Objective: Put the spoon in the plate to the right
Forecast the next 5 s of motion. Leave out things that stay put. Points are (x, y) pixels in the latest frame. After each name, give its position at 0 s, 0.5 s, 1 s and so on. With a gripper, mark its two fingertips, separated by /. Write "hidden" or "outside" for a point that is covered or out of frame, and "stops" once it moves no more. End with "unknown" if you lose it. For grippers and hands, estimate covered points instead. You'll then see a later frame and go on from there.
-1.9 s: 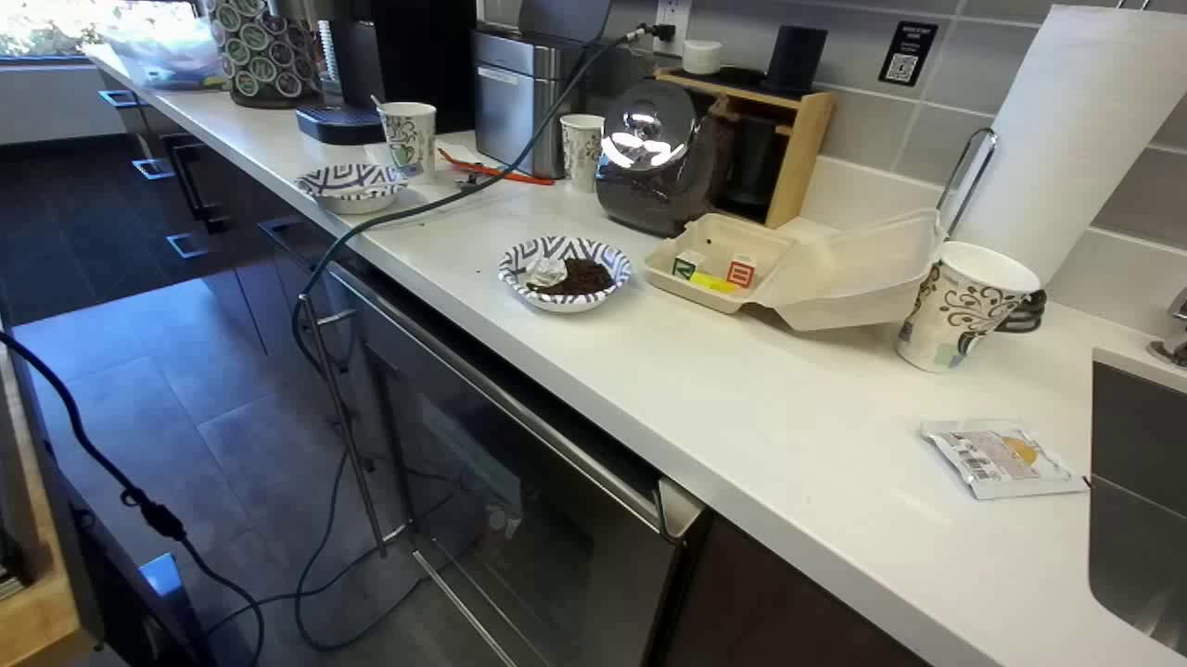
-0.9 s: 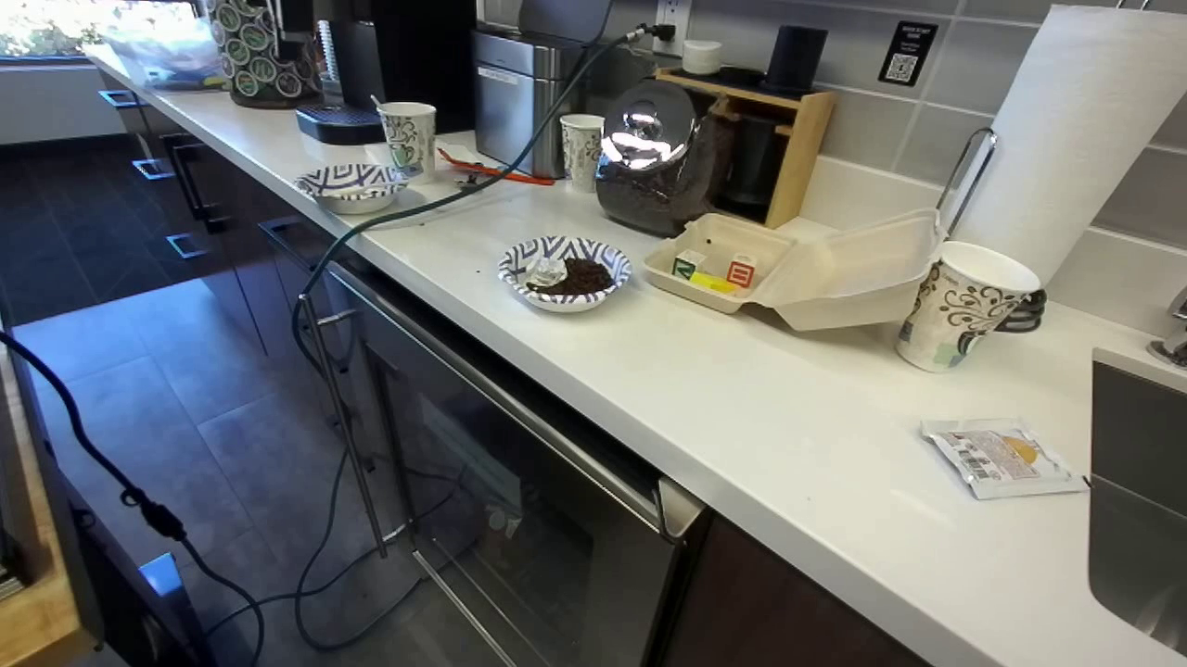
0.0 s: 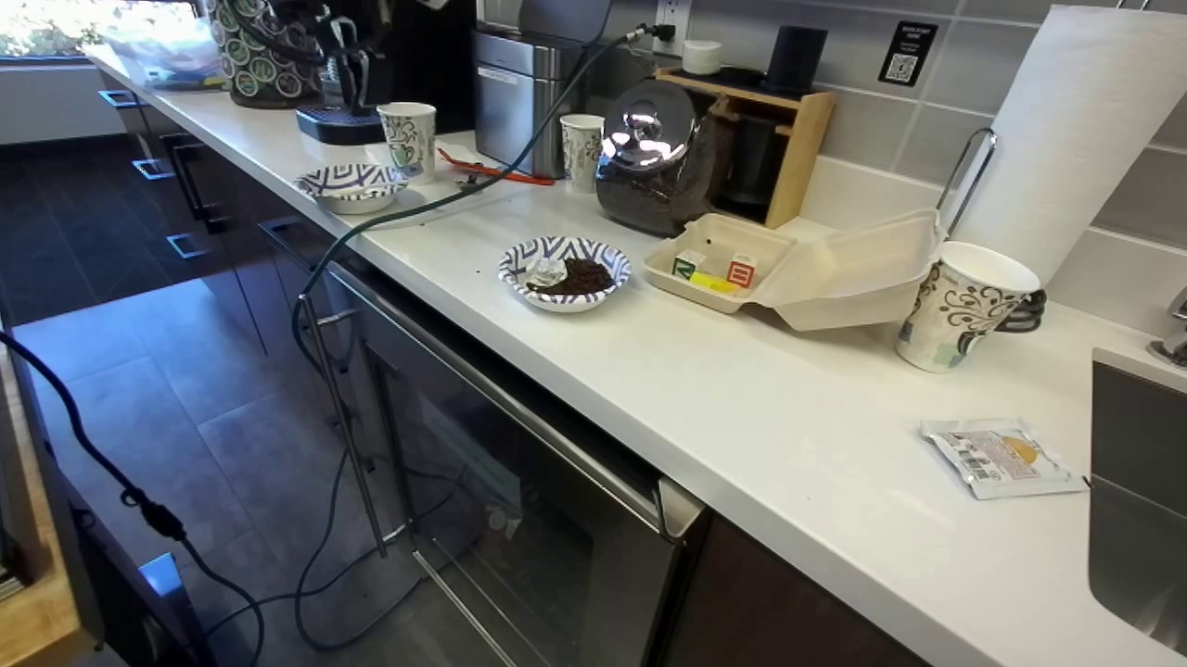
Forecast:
gripper: (360, 116)/(327, 60) (373, 169)/(342, 105) (401, 190)/(375, 131) (404, 188)/(379, 130) (408, 188)/(383, 130) (405, 189)/(384, 144) (400, 176)/(394, 162) (411, 185)/(400, 161) (427, 198)/(402, 145) (424, 196)/(398, 143) (416, 185)/(399, 150)

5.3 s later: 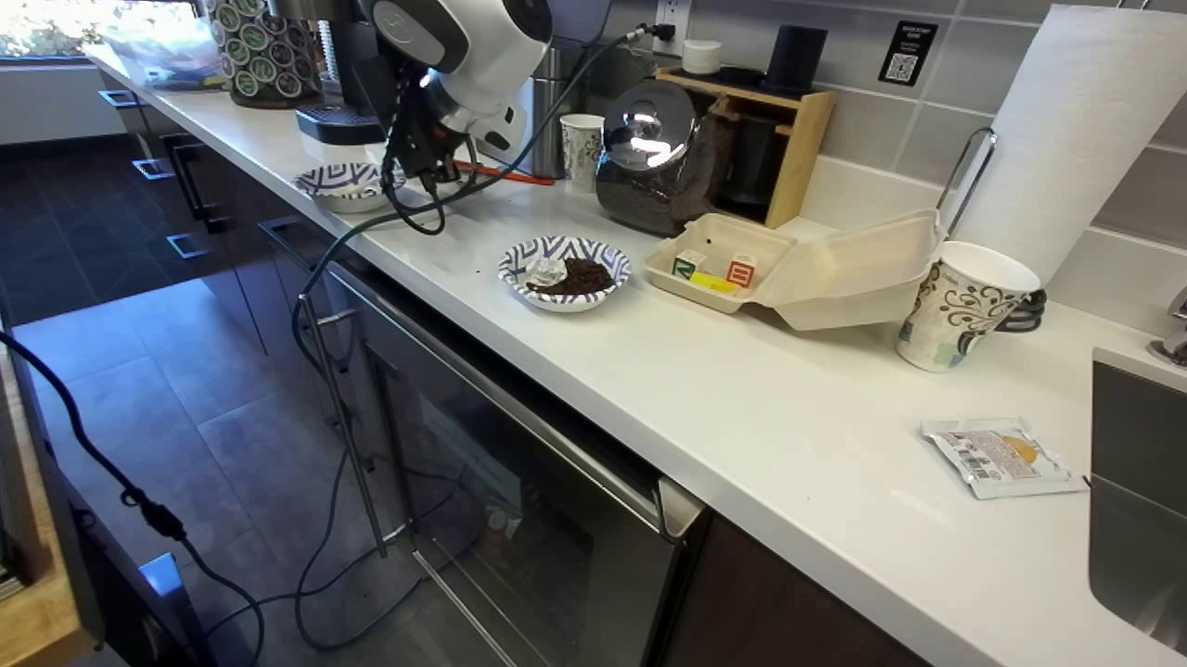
white plastic spoon: (415, 193) (415, 193) (415, 193) (419, 191) (422, 189) (432, 174) (440, 150) (443, 136) (470, 128) (555, 162) (605, 228)
gripper: (412, 177)/(403, 159) (414, 177)/(406, 160) (417, 182)/(402, 152) (414, 179)/(402, 154) (408, 173)/(405, 167) (423, 148)/(421, 145) (454, 113)/(452, 110) (488, 96)/(487, 93) (484, 98)/(483, 94) (603, 133)/(603, 128) (630, 231)/(630, 227)

